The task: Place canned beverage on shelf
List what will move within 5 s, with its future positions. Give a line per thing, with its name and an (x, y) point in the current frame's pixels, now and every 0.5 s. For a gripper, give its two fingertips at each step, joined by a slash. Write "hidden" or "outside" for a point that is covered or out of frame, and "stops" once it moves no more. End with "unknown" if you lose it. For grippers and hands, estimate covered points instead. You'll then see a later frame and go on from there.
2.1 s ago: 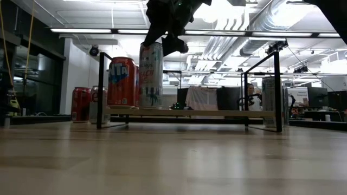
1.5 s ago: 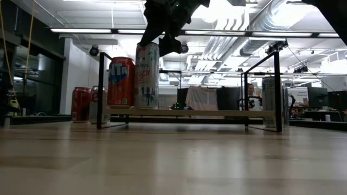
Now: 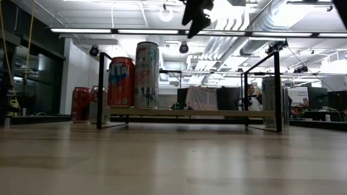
tall white Celsius Peach Vibe can: (272, 102) (272, 102) (272, 102) (272, 102) (272, 102) (272, 102) (268, 76) (255, 45) (230, 46) (211, 60) (192, 74)
robot's right gripper: (184, 25)/(189, 38) (206, 7)/(216, 27) (243, 28)/(263, 34) (259, 64)/(283, 64) (259, 81)/(285, 82) (262, 85)/(285, 86) (267, 80)/(283, 80) (252, 27)/(265, 31) (203, 10)/(208, 24) (190, 44)/(192, 54) (191, 51)/(191, 58)

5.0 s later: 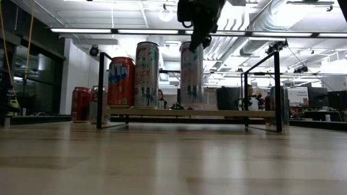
tall white Celsius Peach Vibe can: (192, 74) (190, 77) (185, 77) (185, 77) (185, 77) (185, 77) (185, 77) (185, 77) (185, 77) (185, 77) (182, 78)
robot's right gripper: (191, 51)/(191, 58) (189, 55)/(189, 62) (183, 54)/(185, 61) (190, 54)/(191, 65) (196, 37)/(194, 45) (202, 25)/(190, 37) (196, 40)/(180, 48) (192, 50)/(177, 56) (194, 49)/(177, 57) (193, 56)/(180, 63) (184, 50)/(172, 58)

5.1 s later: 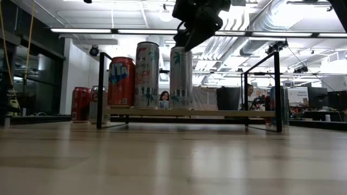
tall white Celsius Peach Vibe can: (181, 78) (180, 78) (180, 78) (180, 78) (180, 78) (180, 78) (180, 78) (180, 76) (181, 72) (179, 70) (171, 77)
robot's right gripper: (185, 50)/(173, 58) (180, 51)/(176, 61) (175, 49)/(174, 59) (170, 49)/(179, 62) (168, 49)/(181, 63) (170, 52)/(187, 65) (171, 54)/(192, 65) (171, 54)/(193, 64) (171, 57)/(191, 65) (174, 44)/(181, 52) (168, 57)/(169, 63)

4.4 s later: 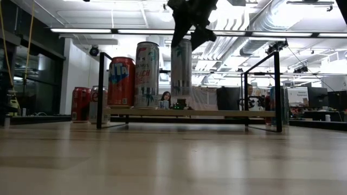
tall white Celsius Peach Vibe can: (181, 69) (172, 76) (165, 81) (162, 81) stops
robot's right gripper: (174, 47)/(184, 54) (169, 52)/(171, 59) (164, 59)/(164, 66) (161, 58)/(161, 67) (165, 50)/(165, 61) (172, 39)/(173, 55) (167, 36)/(172, 53) (164, 29)/(173, 50) (160, 47)/(177, 67) (156, 44)/(173, 64) (168, 47)/(171, 56)

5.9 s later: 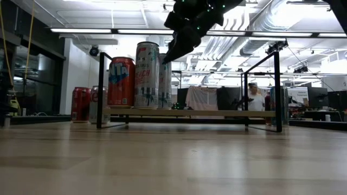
tall white Celsius Peach Vibe can: (162, 81) (162, 81) (157, 79) (157, 80) (157, 81) (157, 81) (157, 81) (157, 81) (157, 81) (156, 81) (153, 81)
robot's right gripper: (164, 62)/(161, 64) (163, 61)/(161, 62) (160, 57)/(155, 57) (159, 56)/(154, 56) (162, 56)/(158, 56) (183, 52)/(180, 57) (183, 69)/(183, 69) (172, 79)/(172, 79) (169, 73)/(169, 73) (165, 70)/(165, 70) (162, 72)/(162, 72)

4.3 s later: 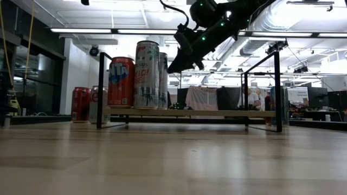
robot's left gripper: outside outside outside outside outside outside (85, 15)/outside outside outside outside outside
robot's right gripper: (167, 72)/(167, 72) (163, 71)/(163, 71) (166, 69)/(166, 69) (202, 14)/(202, 14) outside outside outside outside outside stops

